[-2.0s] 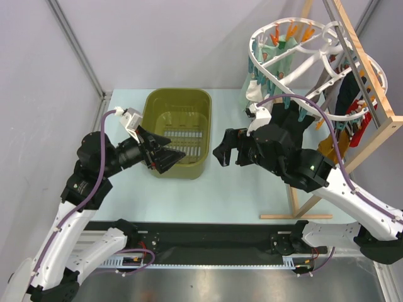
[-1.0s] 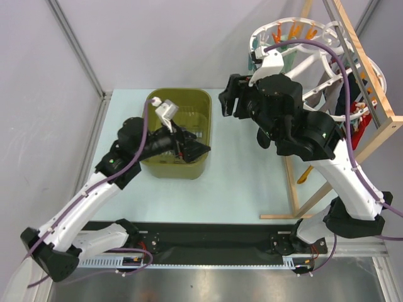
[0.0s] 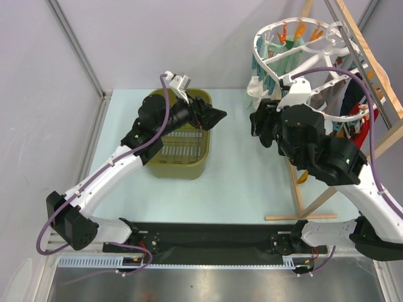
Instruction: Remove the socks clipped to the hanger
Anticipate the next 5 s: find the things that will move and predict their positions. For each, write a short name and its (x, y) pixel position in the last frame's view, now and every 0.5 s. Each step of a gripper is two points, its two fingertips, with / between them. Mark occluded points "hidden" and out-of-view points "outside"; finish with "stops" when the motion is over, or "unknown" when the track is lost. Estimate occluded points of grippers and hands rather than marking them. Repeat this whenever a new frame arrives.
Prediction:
white sock with black stripes: (256, 92) (260, 95) (263, 98) hidden hidden hidden (249, 108) hidden hidden (264, 125) (262, 118)
robot's left gripper: (213, 106)/(226, 113) (188, 126)/(203, 131) (183, 134)/(199, 139) (188, 121)/(201, 123) (184, 120)/(197, 123) (184, 121)/(197, 125) (196, 116)/(207, 121) (219, 116)/(230, 122) (244, 119)/(254, 129) (255, 116)/(266, 125) (262, 118)/(262, 118)
robot's right gripper: (253, 114)/(269, 113) (234, 107)/(249, 108) (240, 92)/(253, 94) (248, 76)/(260, 78) (243, 83)/(255, 85) (248, 88)/(248, 88) (255, 101)/(255, 101) (257, 113)/(257, 113) stops

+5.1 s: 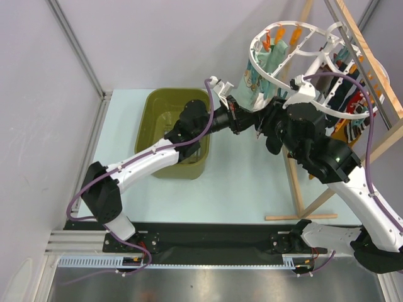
white sock with black stripes: (261, 116) (262, 121) (263, 122) (263, 124) (263, 121) (262, 119) (261, 128) (263, 130) (261, 129) stops
robot's left gripper: (262, 117)/(262, 117) (262, 117)/(262, 117) (265, 121)/(265, 121) (264, 118)/(264, 118) (264, 121)/(264, 121) (264, 121)/(264, 121) (266, 121)/(266, 121) (260, 106)/(267, 110) (262, 89)/(270, 92) (267, 90)/(279, 98) (267, 91)/(279, 98)
robot's right gripper: (255, 113)/(263, 114) (258, 88)/(276, 93) (261, 86)/(282, 92) (264, 85)/(281, 90) (261, 98)/(282, 101) (252, 134)/(274, 127) (255, 137)/(266, 133) (262, 136)/(262, 136) (258, 136)/(258, 136) stops

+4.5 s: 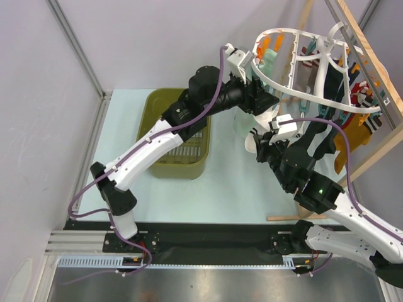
white sock with black stripes: (260, 129) (259, 129) (259, 129) (259, 129) (261, 131) (261, 138) (260, 145) (262, 146) (261, 147) (246, 146) (181, 125)
white sock with black stripes: (296, 127) (294, 126) (291, 125) (290, 125) (290, 125) (294, 126) (301, 128) (309, 129) (314, 129) (307, 128) (296, 125)
robot's left gripper: (266, 91)/(278, 99) (267, 90)/(279, 97) (272, 87)/(279, 92) (274, 89)/(279, 92) (275, 89)/(279, 91) (275, 89)/(280, 92) (261, 99)/(275, 107) (236, 139)/(246, 152) (248, 145)/(256, 156) (241, 145)/(241, 145) (176, 120)/(176, 120)
robot's right gripper: (256, 135)/(256, 135) (256, 135)/(256, 135) (255, 135)/(255, 135) (256, 135)/(256, 135) (257, 137)/(257, 137) (258, 143)/(258, 143) (258, 144)/(258, 144) (258, 146)/(258, 146) (256, 147)/(256, 147) (250, 148)/(265, 144) (252, 146)/(271, 141)

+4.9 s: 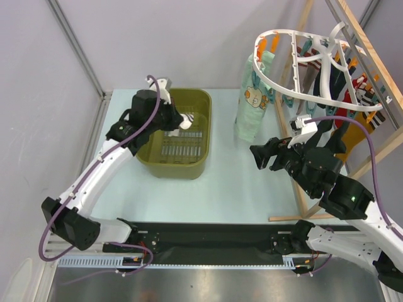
white sock with black stripes: (182, 123) (173, 140) (167, 151) stops
white sock with black stripes: (296, 125) hidden hidden hidden (280, 120) hidden hidden hidden (274, 112) (274, 111) (269, 108)
robot's left gripper: (182, 119)/(182, 119) (164, 125)/(182, 124) (181, 123)/(197, 127) (189, 126)/(204, 132) (193, 125)/(208, 131) (193, 125)/(208, 132) (194, 124)/(209, 131) (194, 121)/(209, 128) (209, 82)/(223, 87) (238, 78)/(252, 83) (258, 80)/(271, 85)
robot's right gripper: (252, 146)/(270, 141) (259, 132)/(280, 132) (274, 126)/(295, 128) (276, 128)/(291, 128) (280, 124)/(300, 126) (269, 122)/(293, 124) (266, 125)/(289, 125) (272, 122)/(281, 121) (275, 122)/(275, 122) (271, 126)/(271, 126) (269, 127)/(269, 127)

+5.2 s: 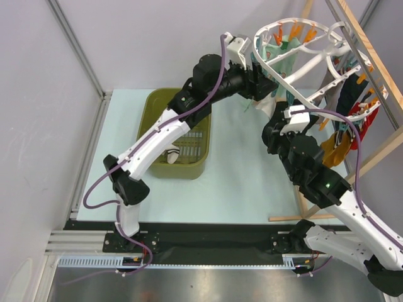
white sock with black stripes: (266, 106) (266, 106) (266, 106) (269, 106) (271, 106) (272, 110) (268, 117) (265, 119) (267, 118) (268, 119) (265, 122)
robot's left gripper: (264, 79)/(278, 85) (269, 78)/(281, 86) (269, 81)/(281, 89) (267, 96)/(277, 105) (271, 101)/(275, 105) (272, 104)/(273, 105) (276, 106)/(276, 106) (275, 108)/(275, 109) stops
robot's right gripper: (270, 128)/(270, 128) (273, 128)/(273, 128) (276, 130)/(276, 130) (268, 131)/(274, 130) (268, 130)/(276, 129) (267, 130)/(278, 128) (262, 127)/(283, 122) (260, 125)/(280, 120) (259, 122)/(278, 114) (257, 127)/(275, 119) (265, 125)/(267, 125)

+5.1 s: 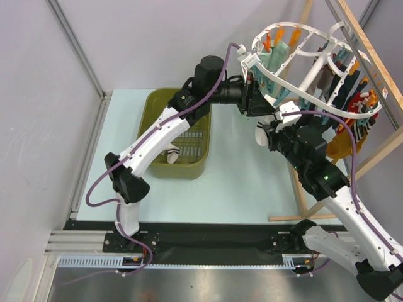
white sock with black stripes: (264, 123) (266, 124) (269, 125) (269, 126) (269, 126) (269, 126) (271, 125) (269, 133) (256, 143) (224, 142) (184, 129)
robot's left gripper: (272, 107)/(276, 111) (265, 89)/(276, 97) (273, 86)/(283, 95) (277, 90)/(286, 97) (281, 87)/(290, 97) (285, 88)/(290, 93) (288, 89)/(288, 89) (287, 88)/(290, 91) (272, 107)/(282, 116) (189, 79)/(205, 80) (127, 105)/(147, 101)
robot's right gripper: (266, 125)/(266, 125) (267, 127)/(267, 127) (269, 128)/(269, 128) (270, 128)/(270, 128) (269, 128)/(269, 128) (270, 128)/(270, 128) (271, 128)/(271, 128) (267, 137)/(267, 137) (253, 141)/(253, 141) (222, 142)/(222, 142) (180, 122)/(184, 119)

